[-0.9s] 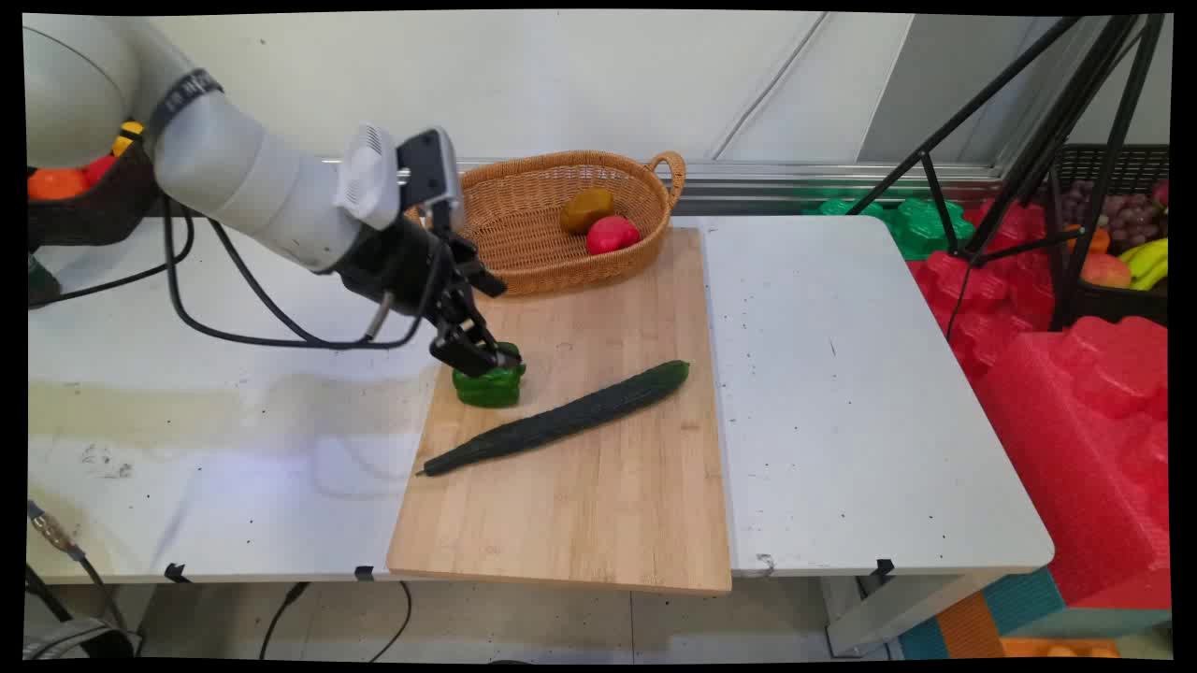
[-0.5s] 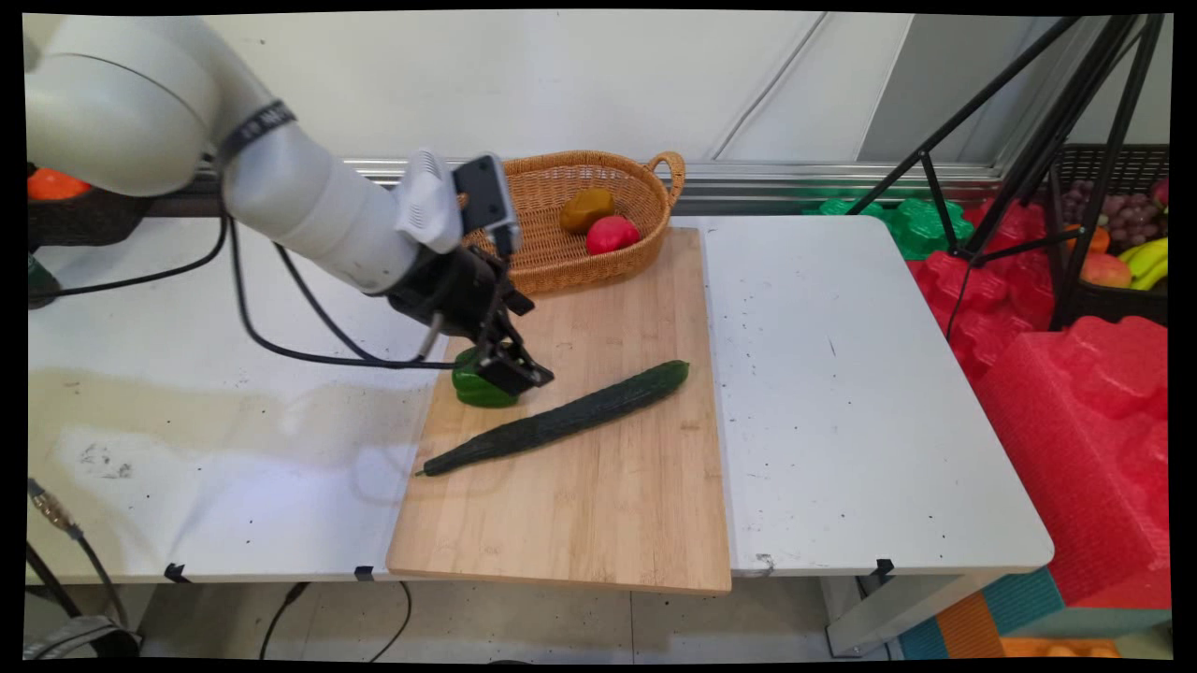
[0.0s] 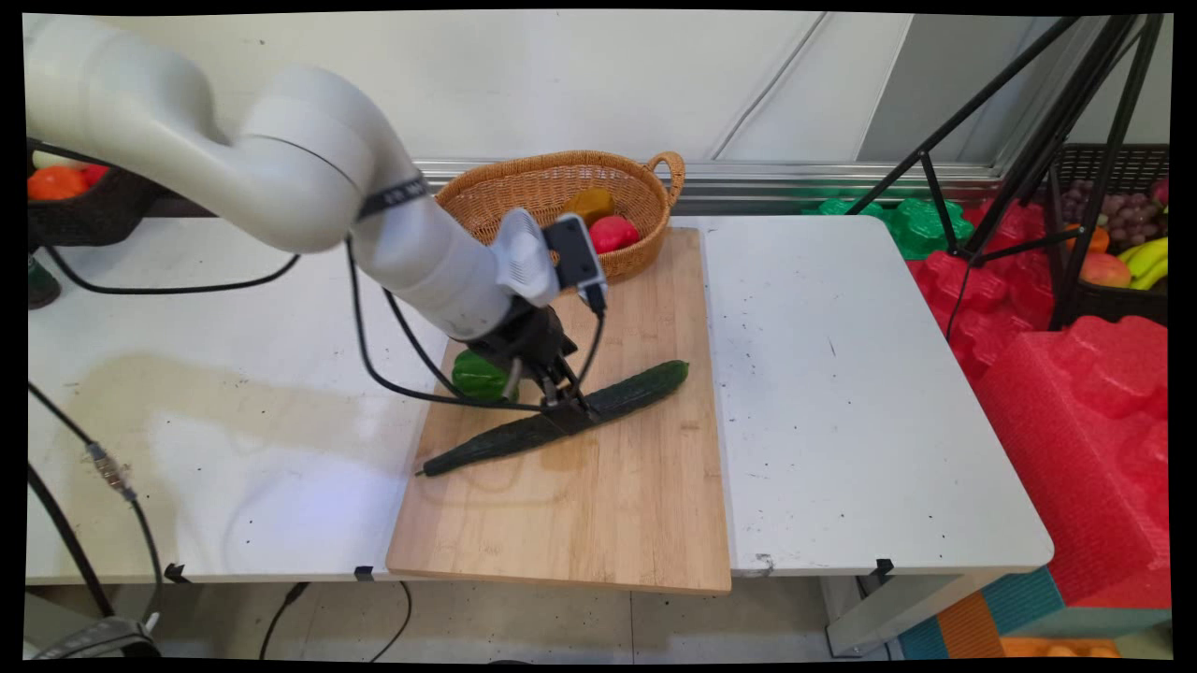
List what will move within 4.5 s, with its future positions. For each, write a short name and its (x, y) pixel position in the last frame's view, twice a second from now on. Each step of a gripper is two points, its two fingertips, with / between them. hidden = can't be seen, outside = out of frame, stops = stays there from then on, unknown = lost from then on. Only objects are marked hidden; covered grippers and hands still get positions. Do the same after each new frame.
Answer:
long dark green cucumber: (559, 421) (560, 421) (561, 422) (562, 411) (568, 354) (563, 258) (541, 176) (517, 172) (502, 195) (497, 207)
black robot gripper: (584, 421)/(570, 350) (589, 425)/(576, 366) (594, 429)/(581, 382) (599, 419)/(587, 383) (604, 355)/(594, 323) (595, 250)/(585, 225) (572, 160)/(558, 139) (552, 152)/(534, 132) (541, 174)/(522, 155) (537, 185)/(518, 166)

